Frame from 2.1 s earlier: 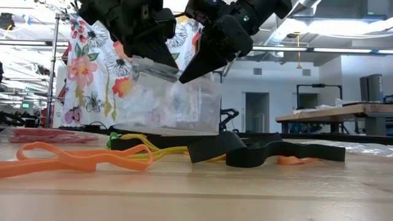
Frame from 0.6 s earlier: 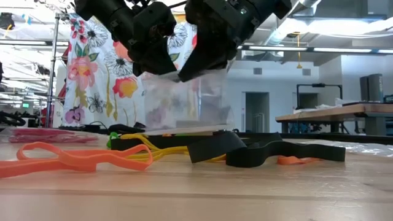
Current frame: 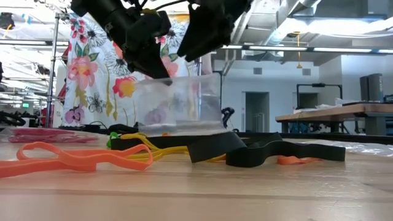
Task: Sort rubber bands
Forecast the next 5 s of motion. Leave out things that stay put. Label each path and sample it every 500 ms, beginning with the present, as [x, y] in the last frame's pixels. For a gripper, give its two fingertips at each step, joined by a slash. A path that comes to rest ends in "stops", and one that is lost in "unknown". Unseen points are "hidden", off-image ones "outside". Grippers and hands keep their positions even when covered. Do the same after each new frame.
clear plastic bag: [180, 105] [180, 102] [182, 98] [173, 92] [176, 90] [179, 94] [192, 101] [215, 90] [241, 97] [236, 90] [238, 95]
robot's left gripper: [170, 83]/[170, 83] [171, 77]/[171, 77] [174, 72]/[174, 72] [171, 58]/[171, 58] [173, 59]/[173, 59] [176, 56]/[176, 55] [168, 40]/[170, 34] [175, 70]/[178, 65] [206, 118]/[210, 119] [204, 126]/[208, 129] [200, 136]/[203, 139]
robot's right gripper: [180, 56]/[187, 60] [186, 66]/[194, 68] [189, 68]/[197, 69] [200, 73]/[208, 72] [202, 72]/[202, 72] [197, 74]/[197, 74] [217, 93]/[217, 93] [233, 76]/[233, 76] [260, 82]/[260, 82] [258, 82]/[258, 82] [258, 85]/[258, 85]

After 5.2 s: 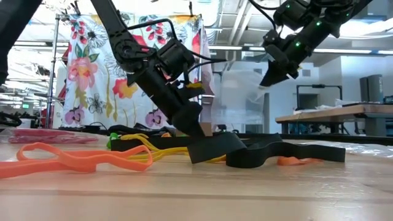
clear plastic bag: [238, 96] [239, 99] [242, 106] [234, 109] [226, 112] [219, 114] [217, 109] [215, 105] [213, 101] [211, 100] [207, 95]
thin yellow rubber band: hidden hidden [233, 122] [233, 106] [233, 91] [233, 78] [231, 79] [229, 81] [227, 81] [225, 77] [224, 68]
robot's left gripper: [200, 139]/[203, 142] [207, 150]/[209, 151] [229, 102]/[229, 102] [236, 32]/[236, 32] [224, 44]/[224, 44] [222, 50]/[223, 50] [200, 62]/[205, 63] [199, 89]/[198, 89] [206, 80]/[205, 79] [210, 72]/[209, 72] [218, 37]/[218, 37]
robot's right gripper: [259, 87]/[259, 87] [257, 86]/[257, 86] [261, 91]/[261, 91] [254, 100]/[254, 100] [237, 105]/[237, 105] [238, 106]/[238, 106] [236, 104]/[236, 104] [238, 90]/[238, 90] [235, 87]/[235, 87] [234, 86]/[234, 86] [226, 81]/[226, 81]

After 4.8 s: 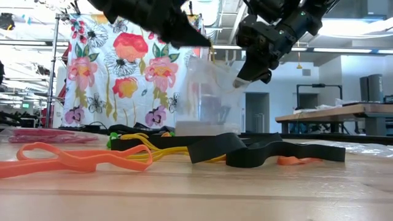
clear plastic bag: [209, 98] [203, 91] [204, 94] [204, 95] [211, 103] [192, 85] [214, 103] [216, 103] [211, 99] [211, 99] [223, 108]
thin yellow rubber band: [222, 70] [227, 65] [227, 71] [226, 75] [226, 85] [216, 73] [223, 91] [226, 90] [216, 96] [219, 98] [228, 106]
robot's left gripper: [212, 43]/[212, 43] [227, 44]/[227, 43] [219, 59]/[219, 59] [216, 62]/[218, 61] [209, 65]/[211, 65] [188, 47]/[191, 46] [187, 52]/[189, 52] [193, 43]/[194, 41] [193, 43]/[194, 41] [191, 45]/[193, 44] [183, 77]/[183, 75]
robot's right gripper: [233, 85]/[233, 85] [227, 81]/[227, 81] [227, 81]/[227, 81] [227, 82]/[227, 82] [228, 84]/[228, 84] [221, 77]/[221, 77] [230, 86]/[230, 86] [232, 82]/[232, 82] [229, 84]/[229, 84] [231, 85]/[231, 85] [237, 91]/[237, 91]

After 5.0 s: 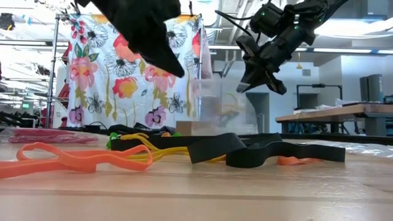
robot's left gripper: [183, 77]/[183, 75] [167, 104]/[166, 104] [162, 139]/[159, 139] [170, 117]/[170, 117] [179, 116]/[179, 116] [207, 101]/[205, 98] [184, 132]/[178, 126] [175, 154]/[171, 152] [166, 133]/[166, 133] [184, 74]/[184, 74] [190, 137]/[190, 137]

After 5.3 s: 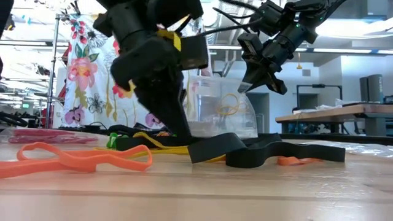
long yellow rubber band: [151, 147] [151, 147] [154, 147] [156, 142] [151, 129] [141, 112] [133, 108] [130, 121] [139, 130] [146, 138] [146, 138]
robot's left gripper: [189, 137]/[188, 138] [202, 123]/[203, 120] [184, 139]/[183, 143] [177, 152]/[177, 152] [197, 53]/[197, 53] [160, 45]/[160, 45] [139, 82]/[139, 82] [135, 99]/[135, 99] [151, 85]/[152, 87] [146, 83]/[146, 83] [148, 105]/[150, 106]

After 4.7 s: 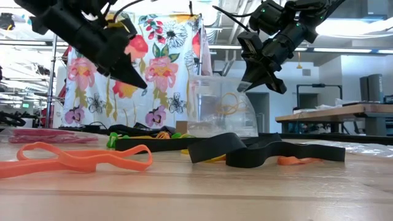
clear plastic bag: [222, 107] [222, 107] [222, 107] [223, 109] [223, 108] [220, 106] [218, 104] [213, 100] stops
thin yellow rubber band: [230, 105] [230, 105] [230, 105] [232, 106] [231, 105] [229, 104] [227, 102] [223, 98] stops
long yellow rubber band: [146, 138] [146, 138] [146, 138] [155, 129] [180, 94] [194, 48] [207, 48] [222, 59] [224, 53] [222, 58] [220, 63]
robot's left gripper: [146, 88]/[146, 88] [148, 127]/[150, 128] [153, 144]/[153, 144] [164, 109]/[164, 109] [184, 43]/[184, 43] outside [209, 3]/[209, 3] [225, 16]/[225, 16] [229, 3]/[229, 3] [228, 7]/[228, 7] [222, 20]/[222, 20]
robot's right gripper: [238, 90]/[238, 90] [238, 90]/[238, 90] [238, 90]/[238, 90] [240, 92]/[240, 92] [239, 91]/[239, 91] [237, 89]/[237, 89] [235, 88]/[235, 88] [231, 84]/[231, 84] stops

